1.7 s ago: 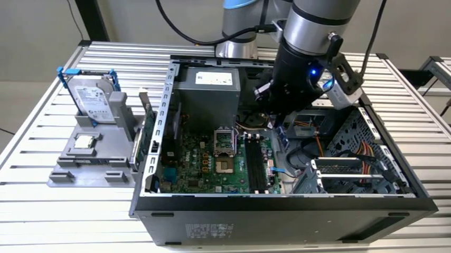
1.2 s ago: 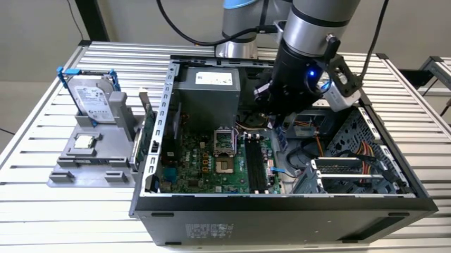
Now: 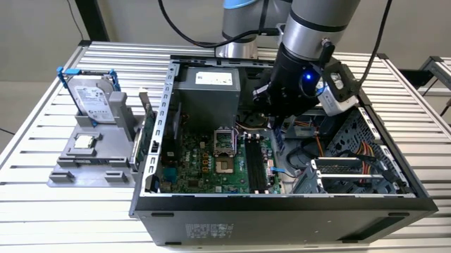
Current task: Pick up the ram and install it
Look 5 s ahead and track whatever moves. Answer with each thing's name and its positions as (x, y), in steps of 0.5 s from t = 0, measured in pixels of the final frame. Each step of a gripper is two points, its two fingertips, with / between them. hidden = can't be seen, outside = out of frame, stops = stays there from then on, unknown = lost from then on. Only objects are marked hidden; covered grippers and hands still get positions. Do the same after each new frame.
RAM module: (277, 139) (276, 140) (276, 141) (276, 143) (275, 144) (275, 145) (275, 146) (275, 148) (275, 149) stops
gripper: (275, 126)/(275, 126) (274, 127)/(274, 127) (274, 129)/(274, 129) (273, 130)/(273, 130) (273, 132)/(273, 132) (273, 133)/(273, 133) (273, 134)/(273, 134) (273, 136)/(273, 136) (273, 137)/(273, 137) (273, 140)/(273, 140) (273, 142)/(273, 142)

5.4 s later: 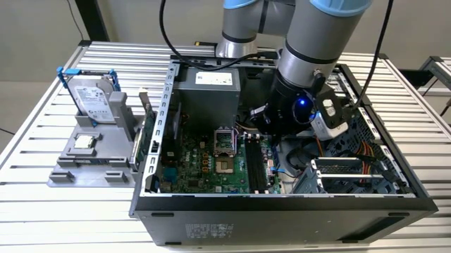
RAM module: (274, 153) (274, 154) (273, 155) (273, 156) (272, 158) (271, 159) (270, 160) (269, 161) stops
gripper: (272, 143)/(272, 143) (272, 144)/(272, 144) (272, 145)/(272, 145) (271, 147)/(271, 147) (271, 148)/(271, 148) (271, 150)/(271, 150) (270, 152)/(270, 152) (270, 154)/(270, 154) (270, 156)/(270, 156) stops

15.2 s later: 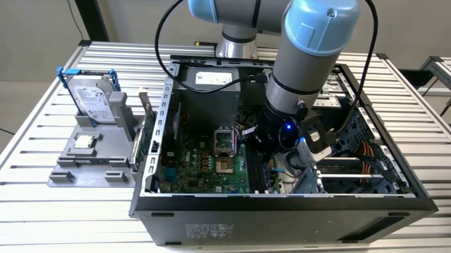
gripper: (264, 159)/(264, 159) (264, 159)/(264, 159) (264, 160)/(264, 160) (264, 160)/(264, 160) (263, 161)/(263, 161) (263, 161)/(263, 161) (263, 161)/(263, 161) (284, 158)/(245, 157) stops

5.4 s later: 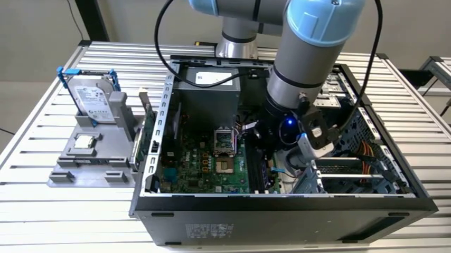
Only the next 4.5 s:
gripper: (286, 154)/(246, 153) (287, 153)/(247, 151) (287, 152)/(247, 151) (287, 153)/(247, 151) (266, 155)/(266, 155) stops

